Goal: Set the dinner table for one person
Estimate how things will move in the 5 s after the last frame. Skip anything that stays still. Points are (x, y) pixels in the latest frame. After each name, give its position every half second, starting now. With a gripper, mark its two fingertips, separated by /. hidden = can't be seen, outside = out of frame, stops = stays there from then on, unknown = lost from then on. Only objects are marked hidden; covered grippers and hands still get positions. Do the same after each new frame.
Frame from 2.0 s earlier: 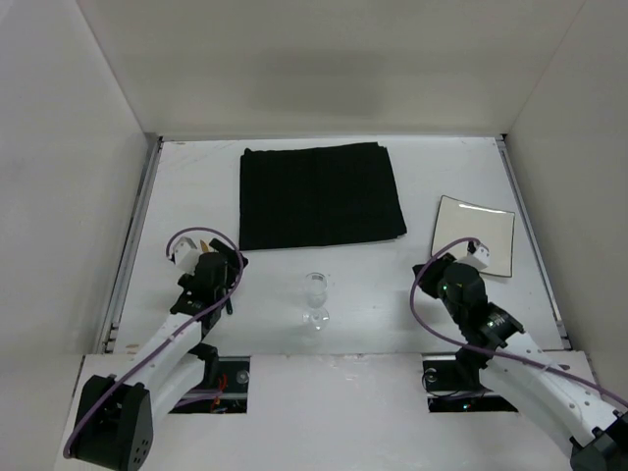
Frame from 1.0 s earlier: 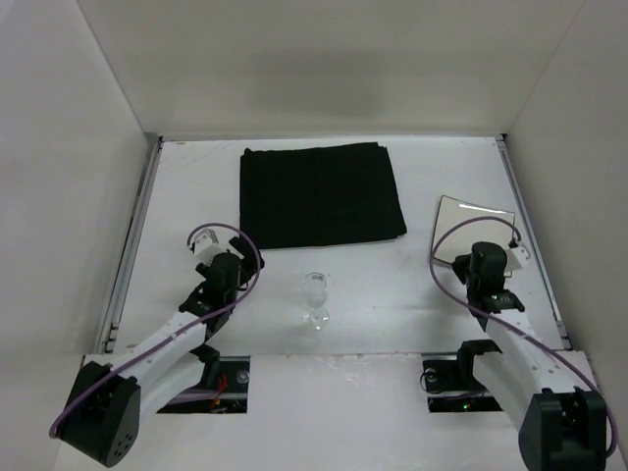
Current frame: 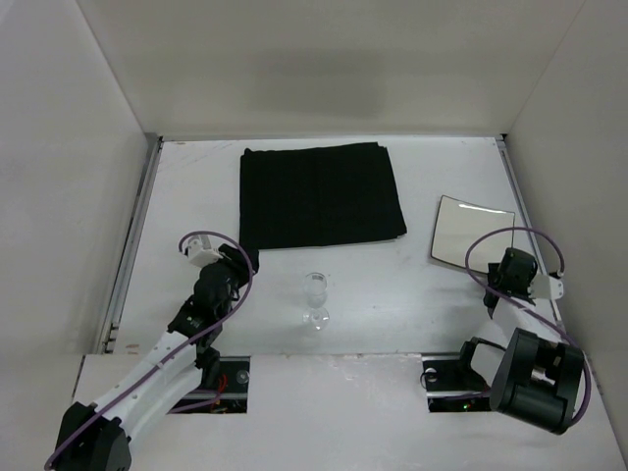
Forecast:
square white plate: (473, 236) (468, 233) (461, 221) (461, 219) (460, 216) (456, 230) (442, 225) (442, 225) (442, 225) (452, 221) (452, 226)
robot's right gripper: (500, 266)/(501, 281) (492, 262)/(493, 272) (475, 248)/(478, 260) (487, 251)/(487, 261) (485, 251)/(485, 252) (485, 265)/(485, 266) (469, 251)/(469, 265) (474, 245)/(474, 260) (474, 246)/(474, 260) (483, 248)/(483, 248) (486, 249)/(486, 249)

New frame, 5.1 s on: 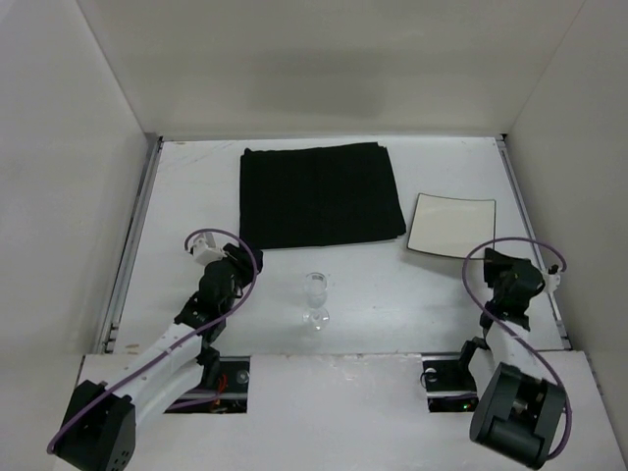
square white plate: (452, 227) (456, 222) (409, 202) (353, 182) (321, 179) (317, 185) stops
robot's left gripper: (253, 258)/(260, 253) (253, 258)/(260, 253) (250, 257)/(257, 251) (245, 256)/(252, 251) (245, 257)/(252, 251) (246, 258)/(252, 252) (246, 258)/(252, 252) (243, 256)/(250, 250) (247, 258)/(248, 257) (244, 258)/(251, 252) (245, 259)/(252, 254)
robot's right gripper: (489, 247)/(489, 248) (494, 243)/(494, 245) (463, 211)/(463, 213) (395, 185)/(396, 187) (359, 185)/(359, 188) (353, 196)/(353, 199) (358, 190)/(356, 204) (364, 206)/(364, 215) (367, 200)/(368, 200) (328, 258)/(337, 253) (326, 270)/(336, 262)

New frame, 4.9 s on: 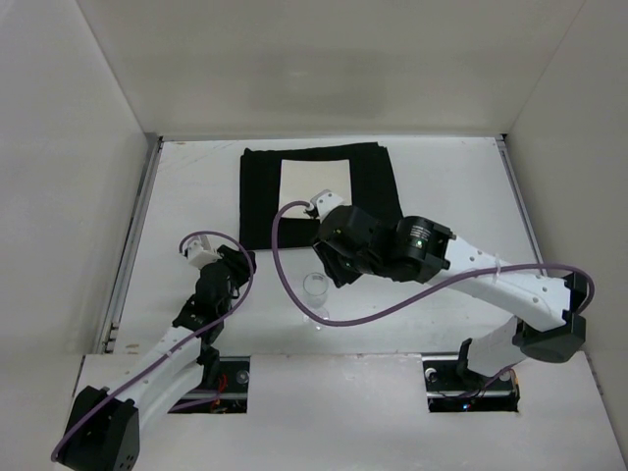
clear champagne flute: (316, 299) (316, 299) (316, 299) (322, 281) (355, 188) (370, 130) (377, 140) stops
robot's left gripper: (245, 259)/(252, 254) (245, 260)/(252, 254) (245, 260)/(252, 254) (245, 260)/(252, 254) (245, 260)/(252, 254) (245, 261)/(252, 255) (244, 261)/(251, 255) (243, 260)/(250, 254) (242, 261)/(249, 255) (237, 259)/(243, 254) (229, 263)/(230, 262)
robot's right gripper: (327, 270)/(337, 262) (319, 272)/(328, 264) (318, 278)/(323, 274) (326, 266)/(327, 265) (379, 167)/(380, 167) (386, 112)/(387, 112) (388, 127)/(389, 127) (380, 126)/(394, 125) (376, 120)/(398, 120) (393, 114)/(416, 115) (392, 186)/(392, 186)

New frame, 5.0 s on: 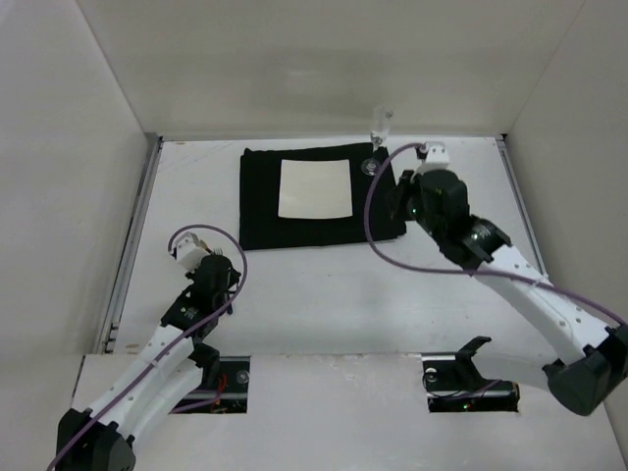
robot's left gripper: (228, 265)/(229, 264) (223, 295)/(230, 290) (223, 302)/(231, 297) (230, 294)/(234, 291) (237, 294)/(239, 293) (243, 289)/(245, 287) (316, 206)/(319, 205) (373, 202)/(376, 202) (375, 208)/(377, 208) stops
robot's right gripper: (388, 193)/(389, 193) (374, 237)/(382, 236) (371, 235)/(382, 233) (371, 234)/(383, 233) (374, 234)/(385, 232) (383, 232)/(394, 230) (404, 225)/(414, 226) (416, 223)/(426, 225) stops

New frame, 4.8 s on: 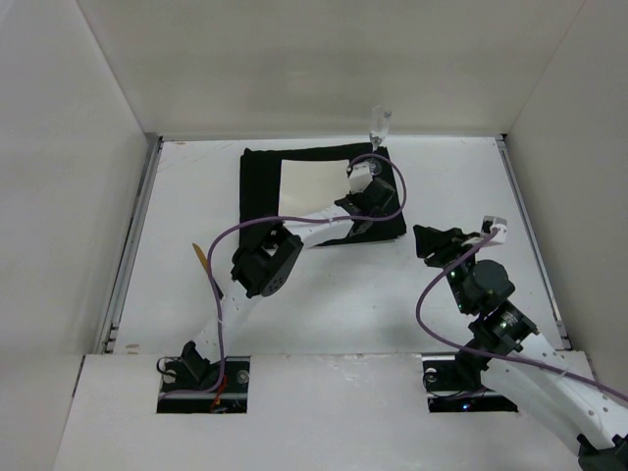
gold knife with dark handle: (208, 271) (208, 271) (208, 271) hidden hidden hidden hidden hidden hidden hidden (258, 202)
robot's left gripper: (374, 212)/(377, 211) (370, 213)/(381, 210) (339, 204)/(341, 203) (216, 275)/(225, 267) (215, 295)/(222, 288) (221, 286)/(223, 285) (255, 222)/(257, 221) (262, 213)/(264, 212) (263, 215)/(265, 215) (255, 216)/(269, 213) (227, 210)/(259, 198)
robot's right gripper: (415, 225)/(426, 227) (415, 224)/(426, 227) (423, 225)/(426, 226) (406, 231)/(411, 232) stops

